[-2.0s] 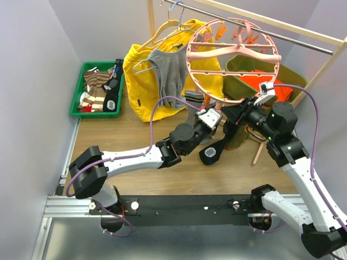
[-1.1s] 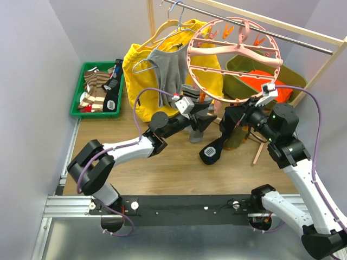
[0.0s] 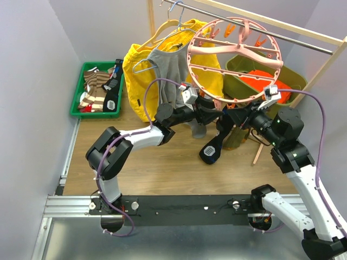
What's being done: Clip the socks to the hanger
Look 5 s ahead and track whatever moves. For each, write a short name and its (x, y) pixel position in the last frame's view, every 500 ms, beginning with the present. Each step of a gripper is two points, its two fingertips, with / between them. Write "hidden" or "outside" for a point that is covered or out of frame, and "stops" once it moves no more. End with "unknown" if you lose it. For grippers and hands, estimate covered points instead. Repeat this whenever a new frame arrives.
robot's left gripper: (221, 104)/(224, 111) (218, 103)/(220, 107) (222, 107)/(226, 111) (221, 107)/(225, 111) (221, 105)/(226, 109) (219, 103)/(228, 111) (215, 104)/(225, 114) (216, 99)/(225, 111) (222, 102)/(228, 114) (223, 105)/(225, 110) (221, 106)/(224, 109)
robot's right gripper: (227, 109)/(230, 109) (221, 111)/(226, 109) (220, 106)/(226, 105) (225, 102)/(231, 102) (224, 102)/(230, 102) (226, 102)/(232, 102) (231, 103)/(238, 104) (232, 104)/(239, 104) (231, 105)/(238, 104) (222, 108)/(228, 106) (218, 108)/(223, 106)

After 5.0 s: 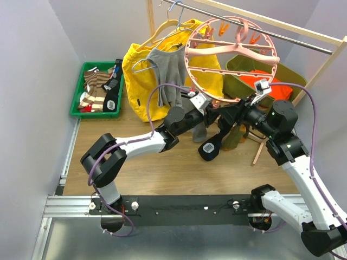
robot's left gripper: (221, 106)/(224, 109) (223, 108)/(226, 111) (224, 107)/(227, 110) (225, 108)/(228, 112) (219, 106)/(227, 115) (221, 107)/(227, 117) (220, 102)/(227, 111) (213, 96)/(221, 105) (218, 100)/(222, 107) (217, 102)/(220, 106) (222, 105)/(226, 108)
robot's right gripper: (218, 108)/(223, 106) (221, 103)/(227, 103) (224, 102)/(230, 102) (228, 101)/(231, 101) (230, 101)/(231, 101) (228, 103)/(228, 103) (227, 104)/(227, 104) (227, 104)/(228, 104) (225, 106)/(227, 106) (219, 109)/(222, 108) (219, 106)/(224, 105)

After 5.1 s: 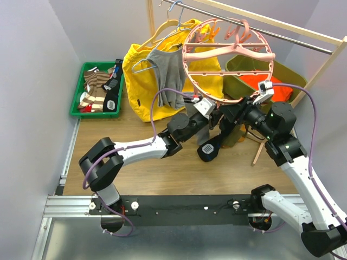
black sock with white patch: (218, 138) (220, 137) (221, 136) (223, 135) stops
robot's left gripper: (222, 105)/(226, 108) (222, 104)/(226, 107) (223, 104)/(227, 107) (223, 104)/(228, 108) (218, 105)/(228, 116) (223, 106)/(230, 117) (228, 109)/(230, 112) (226, 108)/(228, 109) (227, 108)/(228, 110) (227, 109)/(229, 111) (224, 107)/(229, 115)
robot's right gripper: (220, 106)/(225, 105) (224, 103)/(229, 103) (226, 102)/(231, 103) (228, 102)/(228, 103) (230, 102)/(230, 102) (230, 102)/(230, 102) (229, 103)/(229, 103) (227, 104)/(234, 104) (222, 105)/(232, 104) (223, 104)/(229, 103) (225, 103)/(229, 103)

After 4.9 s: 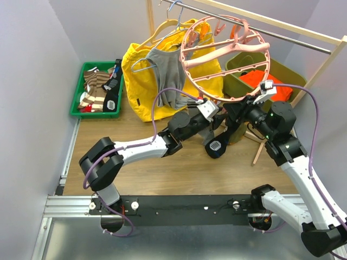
black sock with white patch: (113, 88) (113, 88) (113, 88) (113, 88) (113, 88) (113, 88) (110, 92) hidden (104, 92) (102, 95) (106, 92)
robot's left gripper: (225, 108)/(229, 113) (213, 105)/(222, 116) (166, 99)/(181, 104) (111, 91)/(126, 87) (95, 83)/(107, 78) (103, 87)/(107, 86) (97, 89)/(97, 89) (92, 61)/(92, 61) (91, 84)/(91, 84) (70, 95)/(80, 93) (84, 66)/(96, 67)

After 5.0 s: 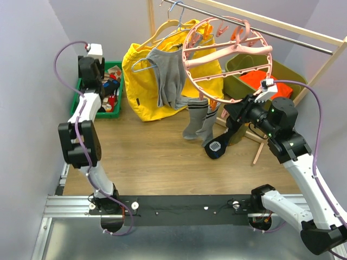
black sock with white patch: (106, 92) (108, 88) (108, 88) (107, 84) (108, 78) (148, 103) (176, 133) (189, 137) (198, 137) (200, 138) (201, 138)
yellow shorts: (169, 70) (169, 70) (169, 70) (169, 70) (169, 70) (180, 71) (175, 71) (172, 73) stops
gray tank top: (171, 74) (171, 74) (171, 74) (171, 74) (171, 74) (180, 75) (178, 75) (176, 76) stops
robot's left gripper: (83, 67)/(95, 68) (102, 80)/(110, 80) (109, 87)/(111, 87) (108, 84)/(108, 84) (96, 57)/(96, 57) (149, 84)/(149, 84) (183, 121)/(183, 121) (201, 128)/(201, 128) (201, 127)/(201, 127) (205, 127)/(205, 127) (207, 125)/(207, 125)

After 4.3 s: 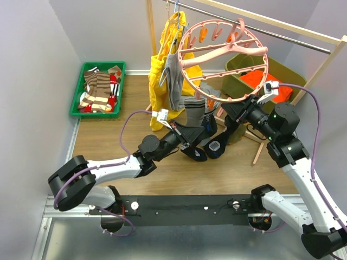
black sock with white patch: (200, 139) (200, 138) (201, 137) (201, 137) (201, 137) (202, 136) (204, 134) (205, 133) (206, 134) (203, 135) (198, 131)
pink round clip hanger: (223, 58) (224, 58) (224, 58) (224, 58) (224, 58) (224, 58) (224, 58) (225, 58) (225, 58) (225, 57) (230, 55)
robot's left gripper: (204, 127)/(204, 127) (205, 125)/(205, 125) (207, 124)/(207, 124) (206, 124)/(206, 124) (206, 125)/(206, 125) (206, 122)/(206, 122) (209, 121)/(209, 121) (213, 119)/(213, 119) (213, 120)/(215, 120) (199, 113)/(207, 118) (130, 114)/(143, 115)
robot's right gripper: (223, 104)/(226, 104) (222, 104)/(225, 104) (222, 104)/(225, 104) (222, 104)/(225, 104) (222, 104)/(225, 104) (222, 104)/(225, 104) (222, 104)/(224, 105) (222, 104)/(224, 104) (221, 105)/(229, 104) (240, 107)/(254, 105) (277, 120)/(297, 122)

